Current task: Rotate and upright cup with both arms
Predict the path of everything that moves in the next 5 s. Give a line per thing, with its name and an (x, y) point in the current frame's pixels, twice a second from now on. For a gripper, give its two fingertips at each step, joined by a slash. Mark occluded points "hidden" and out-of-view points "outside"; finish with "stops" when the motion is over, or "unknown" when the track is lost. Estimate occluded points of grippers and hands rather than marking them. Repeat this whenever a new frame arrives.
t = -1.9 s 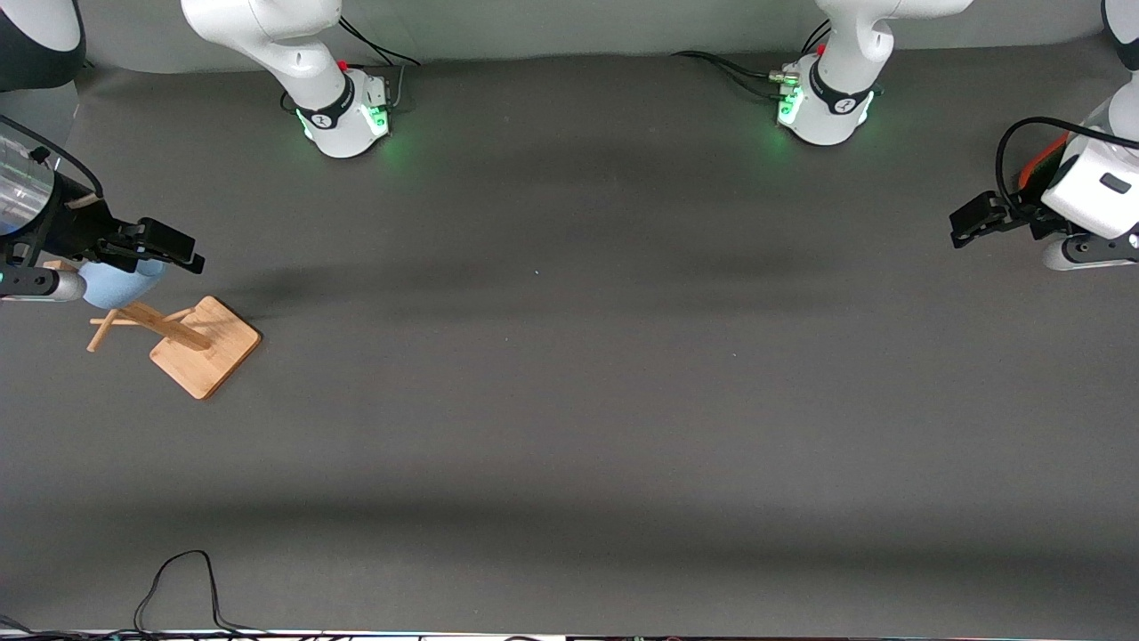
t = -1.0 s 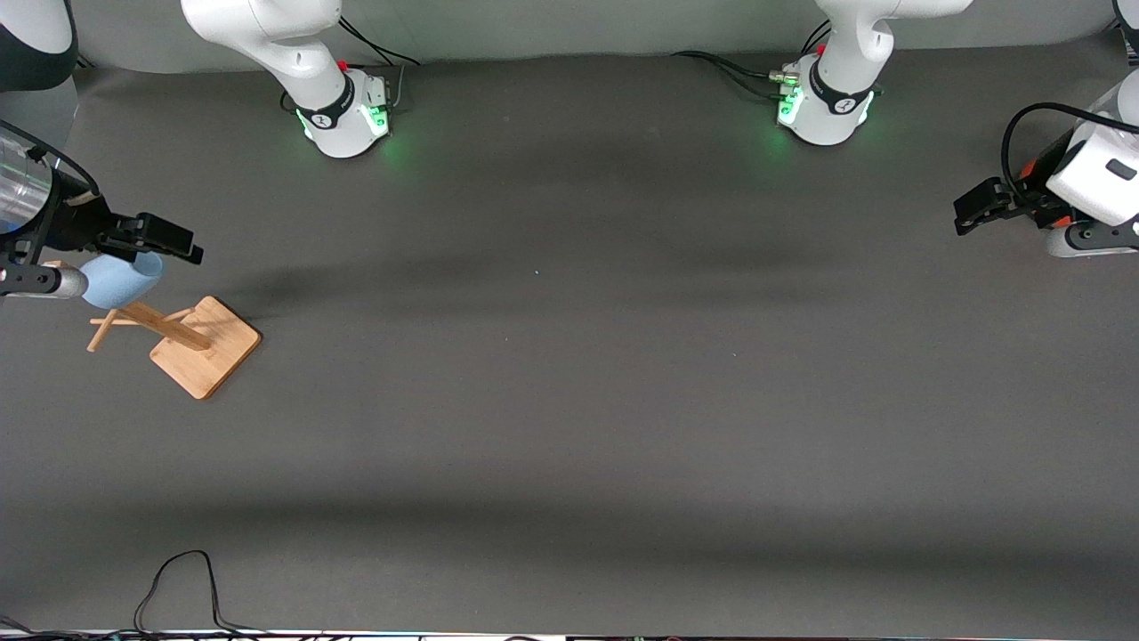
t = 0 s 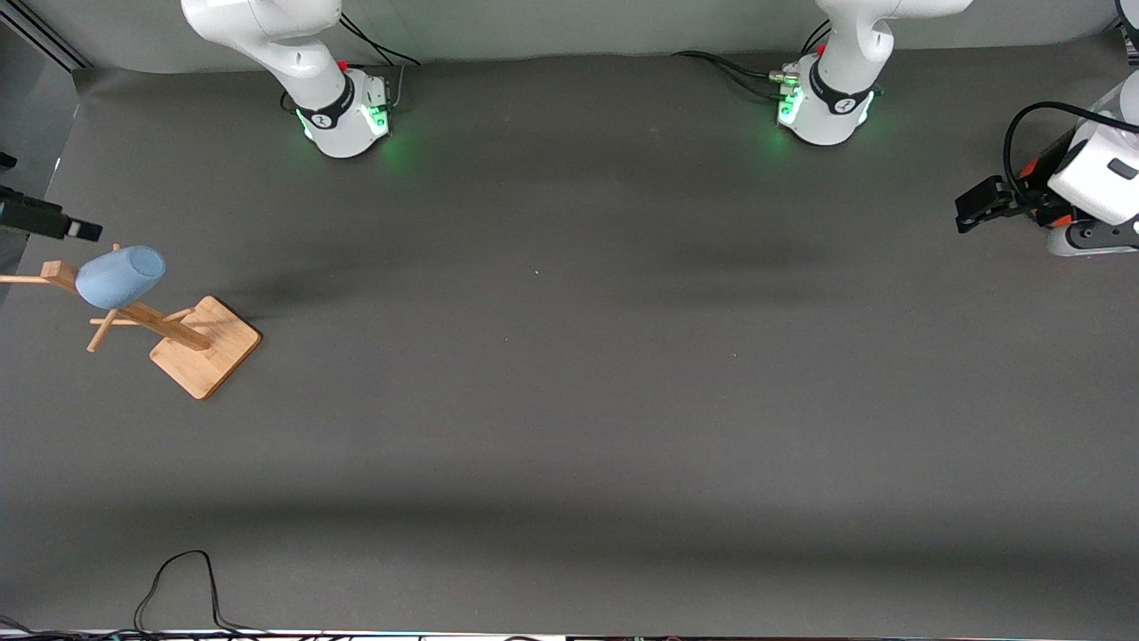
light blue cup: (121, 276) (121, 276) (122, 277) (121, 282) (118, 286) (111, 293) (114, 296) (122, 294) (133, 294) (145, 292) (159, 296)
robot's right gripper: (63, 215)/(100, 234) (110, 245)/(143, 274) (116, 250)/(142, 285) (123, 252)/(146, 291) (135, 257)/(158, 296) (144, 262)/(160, 291) (147, 264)/(163, 294) (157, 261)/(171, 292) (168, 258)/(180, 288) (178, 256)/(188, 287) (189, 258)/(195, 290)

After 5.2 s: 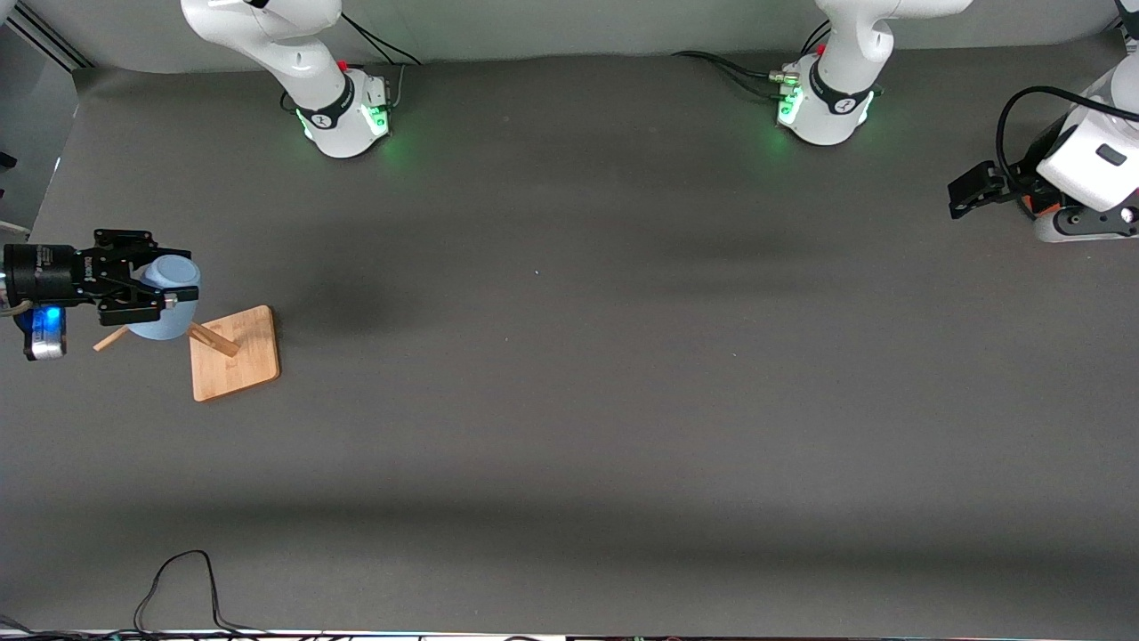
light blue cup: (165, 297) (334, 336) (414, 343) (437, 361) (442, 376) (443, 383) stops
robot's left gripper: (956, 212)/(1031, 206) (957, 212)/(1032, 206) (963, 211)/(1038, 205) (964, 211)/(1039, 205) (975, 213)/(1048, 205) (964, 227)/(1018, 221) (928, 268)/(965, 254) (911, 292)/(939, 272) (873, 316)/(897, 292) stops
robot's right gripper: (197, 258)/(202, 291) (217, 257)/(224, 284) (261, 262)/(271, 285) (318, 290)/(333, 315) (329, 316)/(359, 355) (346, 347)/(379, 380) (361, 373)/(399, 392) (381, 393)/(413, 416) (376, 391)/(397, 427) (402, 383)/(418, 421) (434, 383)/(447, 416)

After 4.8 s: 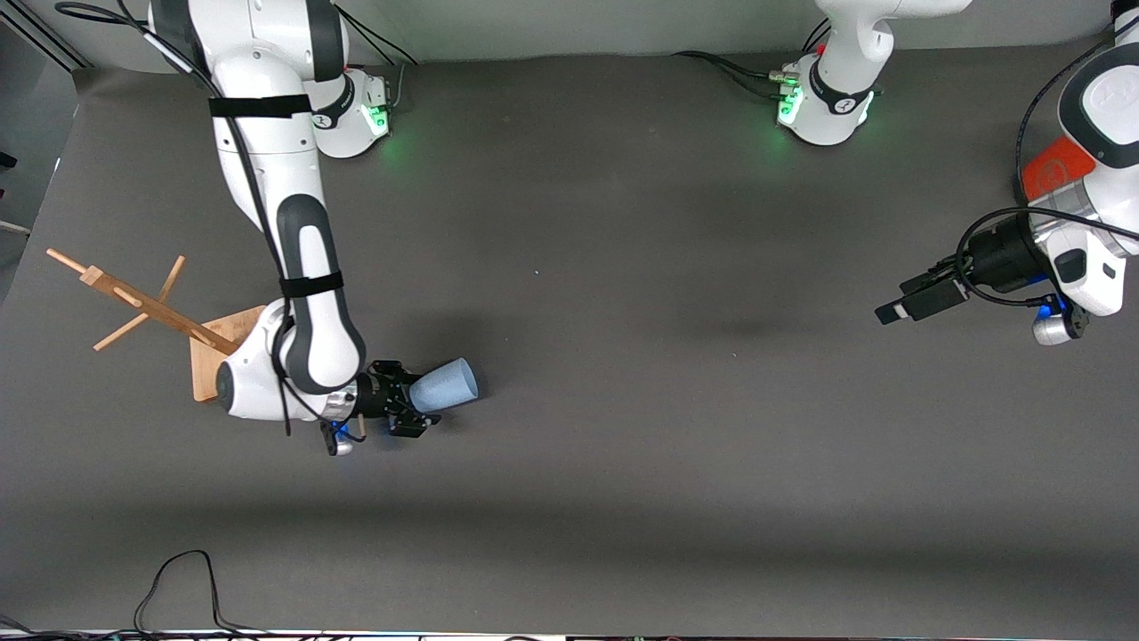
light blue cup: (443, 385) (460, 388) (516, 388) (571, 377) (589, 377) (588, 394) (587, 410) (586, 418) (584, 427) (584, 429) (591, 397)
robot's left gripper: (880, 317)/(903, 293) (877, 317)/(901, 293) (863, 314)/(888, 292) (806, 361)/(823, 331) (704, 394)/(722, 365) (640, 392)/(664, 366) (614, 436)/(639, 412) (602, 451)/(628, 429) (586, 443)/(601, 432) (584, 441)/(586, 439) (585, 408)/(587, 407)
robot's right gripper: (421, 381)/(437, 418) (447, 385)/(458, 414) (504, 384)/(512, 416) (561, 370)/(567, 402) (575, 364)/(582, 405) (547, 382)/(556, 425) (479, 387)/(498, 429) (374, 381)/(409, 411) (275, 380)/(325, 398) (172, 358)/(228, 368) (99, 316)/(162, 317)

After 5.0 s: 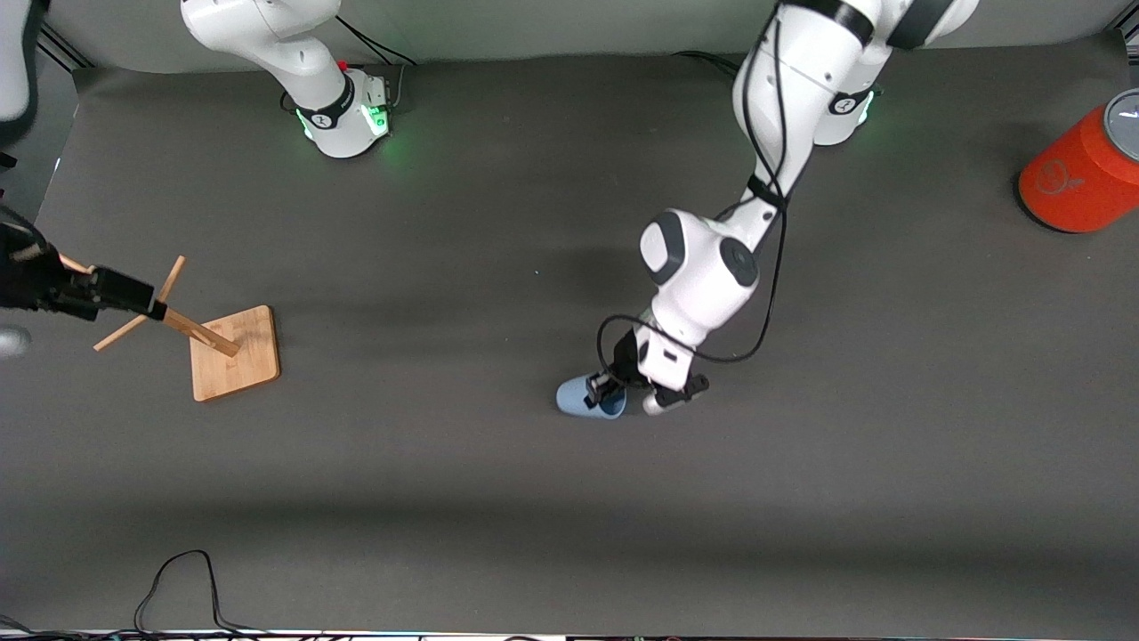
light blue cup: (591, 397) (612, 382) (627, 365) (639, 345) (629, 317) (614, 300) stops
robot's left gripper: (585, 408)/(587, 407) (605, 377)/(607, 377) (626, 391)/(629, 390) (632, 367)/(635, 366) (606, 325)/(609, 324) (588, 304)/(591, 303) (590, 313)/(605, 304) (583, 317)/(624, 290) (660, 332)/(711, 303) (806, 340)/(872, 317) (1005, 299)/(1082, 281)
robot's right gripper: (99, 316)/(162, 317) (117, 298)/(177, 292) (173, 304)/(231, 303) (159, 283)/(219, 284) (144, 278)/(207, 278) (125, 278)/(189, 281) (116, 279)/(180, 284) (118, 280)/(181, 284) (120, 280)/(184, 284) (145, 276)/(205, 278) (145, 276)/(205, 278)

